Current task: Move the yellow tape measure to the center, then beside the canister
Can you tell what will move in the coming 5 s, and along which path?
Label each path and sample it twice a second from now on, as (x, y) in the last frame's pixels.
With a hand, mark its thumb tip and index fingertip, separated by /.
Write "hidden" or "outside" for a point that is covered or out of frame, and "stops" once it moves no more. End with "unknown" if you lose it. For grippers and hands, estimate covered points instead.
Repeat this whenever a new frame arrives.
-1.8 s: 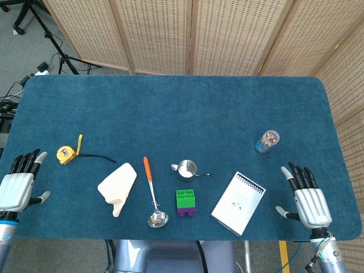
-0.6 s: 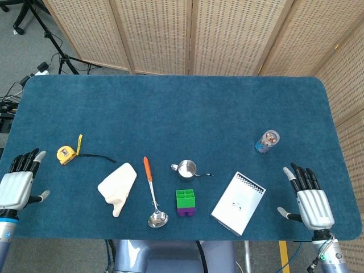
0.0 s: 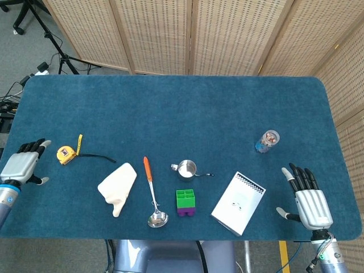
yellow tape measure: (68, 154) (68, 154) (68, 154) (68, 154) (68, 154) (67, 155) (66, 157) (65, 157) (65, 155) (65, 148) (76, 135)
left robot hand: (48, 179)/(51, 141) (51, 168)/(55, 135) (57, 169)/(61, 137) (63, 169)/(67, 138) (67, 169)/(70, 142) (68, 169)/(71, 145) (67, 167)/(70, 146) (68, 166)/(70, 146) (69, 164)/(71, 146) (68, 156)/(69, 138) (80, 143)/(81, 126)

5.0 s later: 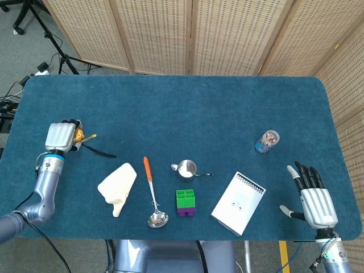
yellow tape measure: (76, 135) (103, 120) (134, 119) (162, 123) (178, 131) (191, 133) stops
left robot hand: (80, 143)/(81, 126) (107, 129)/(109, 111) (137, 127)/(140, 110) (164, 130)/(169, 114) (180, 138)/(185, 121) (189, 142)/(197, 119) (183, 134)/(193, 105) (161, 123)/(169, 90) (112, 148)/(117, 112) (73, 181)/(74, 144) (67, 188)/(65, 152)
right robot hand: (281, 206)/(288, 166) (282, 204)/(290, 164) (284, 202)/(293, 162) (287, 201)/(297, 161) (290, 199)/(302, 160) (292, 198)/(305, 159) (292, 199)/(304, 159) (289, 200)/(300, 161) (288, 200)/(298, 161) (288, 200)/(299, 160) (286, 200)/(295, 160)

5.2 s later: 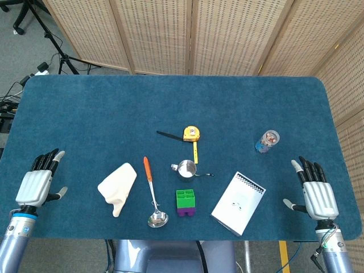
yellow tape measure: (192, 135) (192, 135) (192, 135) (192, 135) (192, 135) (192, 135) (192, 135) (193, 137) (195, 141) (196, 140) (198, 140)
right robot hand: (284, 200)/(292, 160) (267, 173)/(266, 133) (233, 148)/(225, 111) (209, 150)/(198, 117) (198, 151)/(187, 121) (197, 148)/(185, 119) (196, 148)/(187, 120) (195, 149)/(188, 125) (195, 150)/(189, 129) (196, 149)/(192, 129) (198, 148)/(193, 128)

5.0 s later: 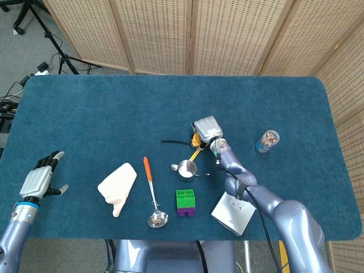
yellow tape measure: (198, 140) (201, 139) (210, 132) (230, 121) (250, 109) (276, 100) (293, 103) (298, 114) (306, 125) (302, 134) (298, 138)
left robot hand: (68, 185)/(64, 152) (68, 185)/(64, 152) (69, 185)/(65, 152) (70, 186)/(67, 154) (71, 187)/(67, 154) (71, 187)/(68, 154) (72, 188)/(69, 154) (73, 189)/(71, 155) stops
right robot hand: (198, 148)/(193, 128) (201, 148)/(196, 127) (209, 140)/(204, 119) (228, 130)/(225, 107) (248, 119)/(246, 95) (274, 110)/(275, 85) (291, 114)/(294, 88) (295, 124)/(300, 99) (302, 135)/(309, 111) (298, 143)/(304, 120) (294, 147)/(299, 124)

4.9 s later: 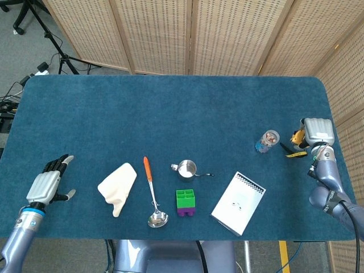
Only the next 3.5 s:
yellow tape measure: (300, 138) (291, 139) (290, 140) (291, 143) stops
left robot hand: (75, 191)/(73, 156) (75, 191)/(73, 156) (75, 191)/(73, 156) (75, 191)/(74, 156) (76, 191)/(74, 156) (76, 191)/(74, 156) (74, 190)/(72, 155) (73, 190)/(67, 151)
right robot hand: (296, 147)/(301, 124) (287, 148)/(292, 126) (286, 150)/(291, 127) (286, 152)/(292, 129) (287, 153)/(291, 130) (289, 151)/(292, 129) (288, 138)/(292, 114) (282, 143)/(285, 104)

